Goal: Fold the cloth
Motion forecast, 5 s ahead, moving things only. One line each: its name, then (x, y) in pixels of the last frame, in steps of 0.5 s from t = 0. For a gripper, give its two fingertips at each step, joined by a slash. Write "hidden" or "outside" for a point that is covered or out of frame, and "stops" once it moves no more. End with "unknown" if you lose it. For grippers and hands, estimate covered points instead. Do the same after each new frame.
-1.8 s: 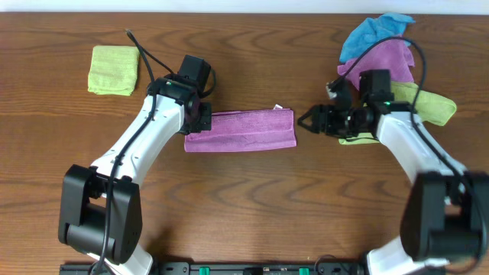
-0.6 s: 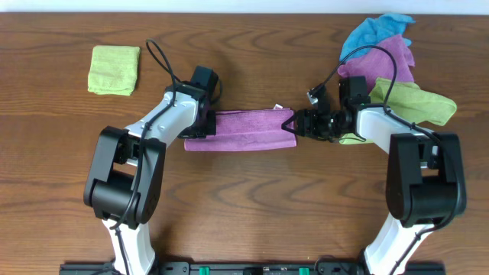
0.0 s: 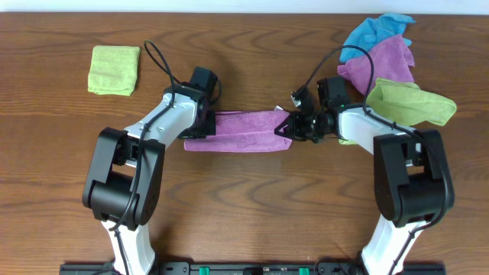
purple cloth with white tag: (239, 131) (273, 131) (264, 134) (256, 137) (247, 140) (234, 142) (221, 143) (215, 143) (233, 135) (251, 129) (250, 129)
robot's left gripper: (200, 133)/(200, 133) (191, 115)/(192, 115) (155, 141)/(156, 141) (153, 153)/(154, 153) (153, 152)/(154, 152) (154, 149)/(155, 149) (153, 146)/(154, 146) (149, 150)/(150, 150) (180, 136)/(181, 135) (220, 140)/(220, 140) (220, 142)/(221, 142)
robot's right gripper: (276, 131)/(276, 131) (313, 123)/(313, 123) (274, 126)/(274, 126) (255, 134)/(255, 134) (254, 134)/(254, 134) (254, 131)/(254, 131) (251, 113)/(251, 113) (232, 131)/(232, 131) (278, 109)/(278, 109) (277, 111)/(277, 111) (276, 112)/(276, 112)

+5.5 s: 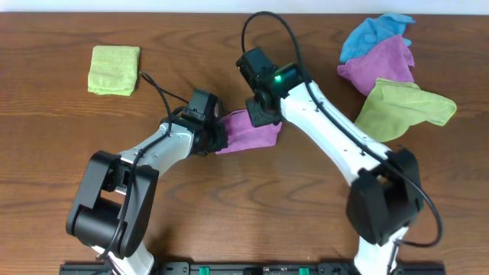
purple cloth with white tag: (248, 129) (243, 125) (244, 125) (240, 128) (234, 129) (219, 125) (203, 121) (194, 118) (195, 118) (196, 118) (225, 132)
robot's left gripper: (221, 141)/(221, 141) (221, 141)/(221, 141) (219, 138)/(220, 138) (165, 137)/(166, 137) (151, 182)/(151, 182) (151, 191)/(152, 191) (151, 191)/(152, 191) (149, 187)/(166, 185) (157, 175)/(184, 161) (167, 167)/(192, 152) (167, 163)/(191, 148)
robot's right gripper: (267, 114)/(267, 114) (255, 108)/(255, 108) (259, 107)/(259, 107) (260, 106)/(260, 106) (231, 142)/(231, 142) (216, 131)/(216, 131) (168, 123)/(194, 109) (201, 122)/(232, 107) (220, 100)/(220, 100) (206, 118)/(206, 118) (239, 139)/(239, 139)

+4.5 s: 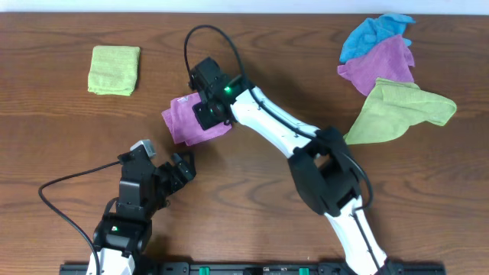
purple cloth with white tag: (196, 118) (225, 132) (230, 132) (230, 132) (230, 132) (220, 127) (171, 100) (123, 73) (95, 53) (99, 45) (103, 48)
robot's left gripper: (167, 167)/(192, 152) (167, 163)/(191, 148) (187, 153)/(208, 140) (199, 153)/(218, 140) (208, 148)/(224, 135) (216, 143)/(229, 132) (220, 144)/(221, 144) (132, 50)/(132, 50) (95, 62)/(96, 62) (96, 46)/(96, 45) (112, 49)/(112, 48)
robot's right gripper: (206, 118)/(206, 118) (239, 139)/(239, 139) (247, 112)/(247, 112) (270, 93)/(270, 93) (265, 110)/(265, 110) (248, 120)/(248, 120) (254, 122)/(254, 122) (265, 90)/(265, 90) (266, 90)/(266, 90) (260, 94)/(260, 94) (258, 95)/(258, 95)

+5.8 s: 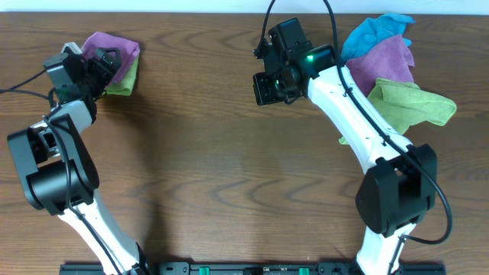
robot's left gripper: (104, 69)/(117, 50) (112, 86)/(121, 64) (99, 102)/(112, 74) (108, 138)/(138, 119) (123, 183)/(166, 189) (124, 178)/(169, 194) (124, 180)/(169, 196) (127, 170)/(171, 187) (148, 169)/(184, 182) (145, 169)/(181, 180) (144, 169)/(180, 179)
robot's right gripper: (257, 95)/(257, 95) (257, 95)/(257, 95) (258, 106)/(258, 106) (299, 114)/(300, 114) (350, 167)/(361, 161) (347, 199)/(396, 178) stops

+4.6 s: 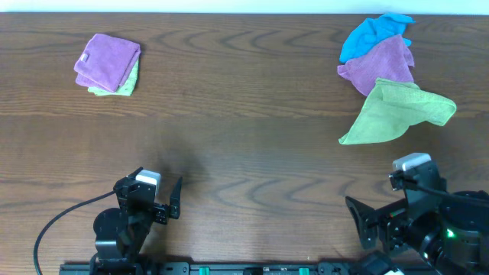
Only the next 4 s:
robot's right gripper: (347, 198)/(396, 178) (347, 198)/(396, 178) (356, 182)/(409, 168) (351, 185)/(396, 184) (344, 187)/(385, 188) (336, 193)/(375, 192) stops

